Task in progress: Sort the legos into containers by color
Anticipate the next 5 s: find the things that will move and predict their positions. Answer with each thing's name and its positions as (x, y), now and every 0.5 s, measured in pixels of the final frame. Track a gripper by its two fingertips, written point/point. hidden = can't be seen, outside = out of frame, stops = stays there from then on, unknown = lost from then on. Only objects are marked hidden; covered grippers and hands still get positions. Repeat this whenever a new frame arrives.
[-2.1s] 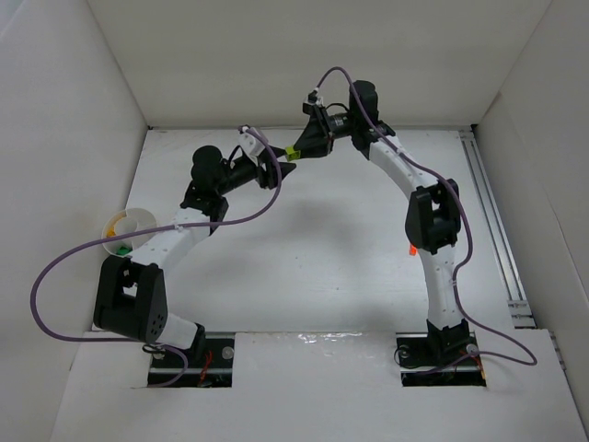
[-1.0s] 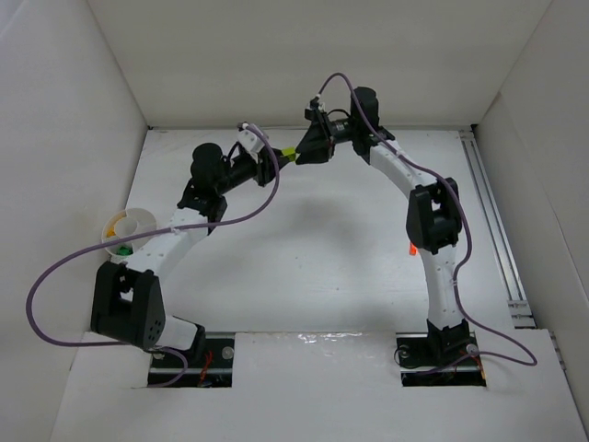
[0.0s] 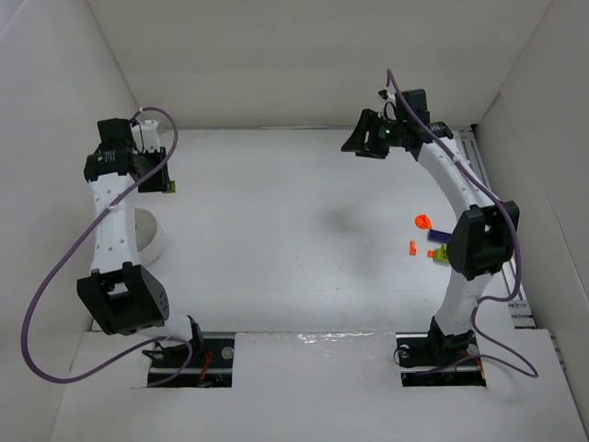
lime green lego brick: (169, 187) (146, 197) (144, 201) (141, 205) (141, 209) (143, 215) (144, 222) (144, 222) hidden hidden hidden
robot's left gripper: (163, 187)/(170, 186) (142, 197)/(149, 196) (133, 204)/(141, 203) (132, 206)/(140, 206) (136, 207)/(144, 207) (140, 214)/(147, 214) (132, 217)/(157, 217) (133, 143)/(153, 144) (226, 158)/(247, 168) (236, 152)/(257, 163) (242, 155)/(262, 166)
robot's right gripper: (343, 148)/(355, 153) (343, 153)/(355, 157) (342, 153)/(355, 157) (342, 151)/(355, 155) (341, 152)/(354, 156) (341, 153)/(355, 158) (341, 153)/(355, 158) (356, 163)/(363, 165) (431, 218)/(444, 221) (455, 257)/(473, 248) (458, 265)/(466, 247)

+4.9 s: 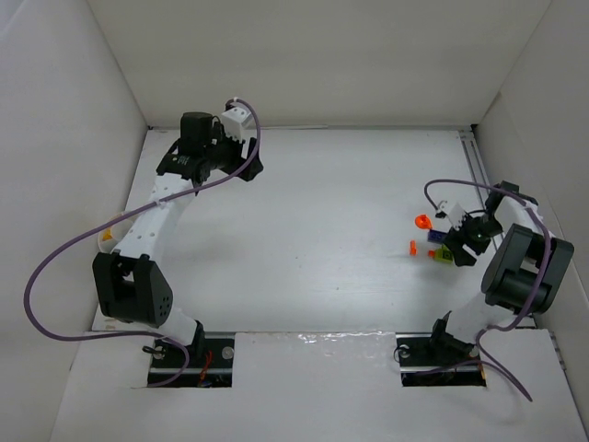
larger lime green lego brick: (444, 256) (444, 256) (441, 253) (419, 225) (339, 184) (294, 174) (291, 171) (288, 172) (226, 161) (158, 188) (134, 207)
robot's left gripper: (242, 155)/(262, 166) (241, 155)/(261, 166) (240, 156)/(261, 166) (241, 159)/(262, 169) (262, 166)/(276, 169) (286, 163)/(295, 163) (289, 162)/(294, 162) (289, 165)/(291, 165) (229, 152)/(234, 152) (152, 180)/(158, 179) (127, 203)/(133, 200)
robot's right gripper: (457, 264)/(467, 247) (451, 264)/(455, 247) (446, 261)/(448, 252) (430, 242)/(432, 234) (345, 193)/(348, 185) (295, 183)/(298, 175) (293, 177)/(297, 170) (291, 179)/(296, 171) (324, 183)/(336, 170) (328, 182)/(341, 172) (328, 179)/(341, 172)

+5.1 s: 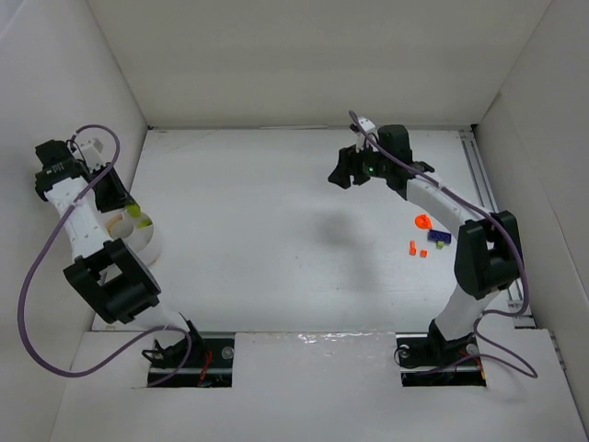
larger lime green lego brick: (133, 209) (134, 211) (134, 212) (138, 215) (141, 220) (143, 224) hidden hidden hidden hidden hidden
robot's left gripper: (127, 203)/(133, 201) (127, 207)/(133, 204) (129, 206)/(135, 203) (131, 207)/(136, 204) (126, 213)/(135, 209) (134, 183)/(146, 180) (222, 149)/(240, 158) (247, 155)/(264, 165) (248, 153)/(266, 160) (246, 149)/(264, 155) (246, 149)/(264, 155)
robot's right gripper: (329, 178)/(342, 171) (330, 176)/(343, 170) (329, 176)/(342, 170) (329, 175)/(342, 170) (329, 178)/(342, 172) (332, 177)/(344, 173) (413, 206)/(428, 205) (436, 245)/(451, 245) (434, 252)/(446, 253) (433, 243)/(445, 244) (435, 243)/(446, 244)

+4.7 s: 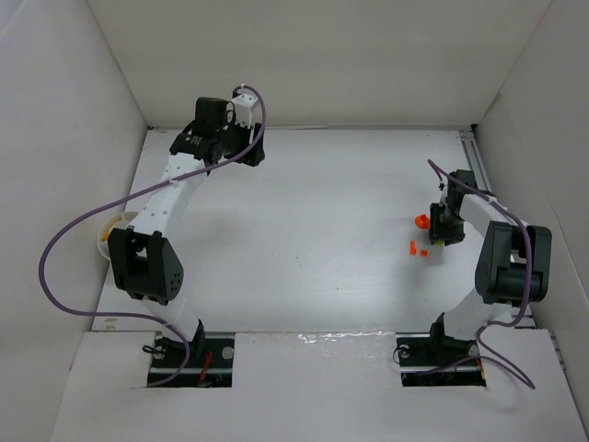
tiny lime green lego piece: (440, 242) (440, 242) (438, 239) hidden hidden hidden (310, 193) (309, 193) (308, 193) (307, 193) hidden
robot's left gripper: (246, 149)/(264, 155) (246, 149)/(264, 155) (245, 153)/(263, 160) (251, 165)/(265, 176) (266, 174)/(277, 189) (295, 184)/(301, 194) (307, 185)/(312, 195) (307, 186)/(312, 195) (309, 189)/(311, 194) (309, 187)/(312, 192) (289, 191)/(292, 195)
robot's right gripper: (434, 243)/(446, 244) (435, 243)/(445, 244) (435, 241)/(440, 241) (362, 181)/(365, 181) (323, 184)/(324, 185) (316, 185)/(316, 187) (311, 192)/(310, 194) (308, 194)/(308, 195) (308, 193)/(308, 194) (309, 191)/(308, 195) (321, 182)/(325, 186)

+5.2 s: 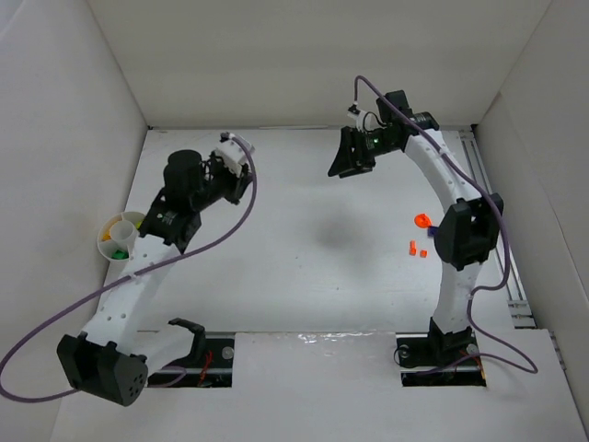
robot's left gripper: (250, 171)/(253, 174) (161, 177)/(166, 177) (146, 188)/(151, 187) (138, 201)/(143, 200) (130, 208)/(135, 208) (133, 217)/(138, 216) (134, 205)/(143, 204) (168, 125)/(207, 136) (234, 135)/(259, 147) (275, 143)/(297, 160) (274, 146)/(298, 161)
robot's right gripper: (329, 174)/(339, 176) (332, 174)/(344, 174) (329, 175)/(342, 175) (329, 174)/(341, 173) (328, 174)/(341, 174) (329, 175)/(342, 174) (330, 175)/(342, 175) (355, 167)/(369, 166) (403, 154)/(423, 154) (434, 215)/(451, 212) (417, 215)/(433, 214)

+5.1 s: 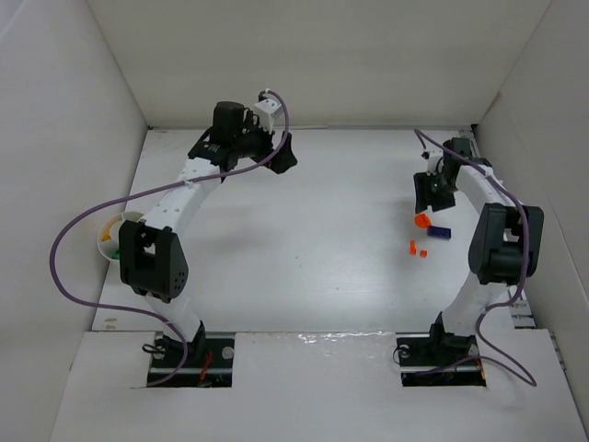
round orange lego piece: (422, 221) (422, 221) (422, 221) (420, 218) (415, 211) (372, 179) (349, 158) (344, 147) (339, 136) (335, 136) (334, 135)
robot's left gripper: (274, 145)/(298, 161) (273, 145)/(297, 161) (273, 145)/(297, 161) (272, 149)/(296, 164) (271, 154)/(296, 168) (281, 158)/(301, 168) (306, 157)/(324, 166) (315, 149)/(332, 158) (320, 138)/(339, 147) (324, 141)/(341, 150) (326, 138)/(341, 145)
robot's right gripper: (417, 212)/(432, 211) (418, 213)/(429, 212) (419, 214)/(428, 213) (421, 216)/(425, 215) (417, 209)/(420, 208) (373, 170)/(376, 172) (346, 144)/(347, 147) (342, 133)/(343, 136) (342, 133)/(342, 136) (339, 133)/(339, 136) (337, 133)/(337, 137)

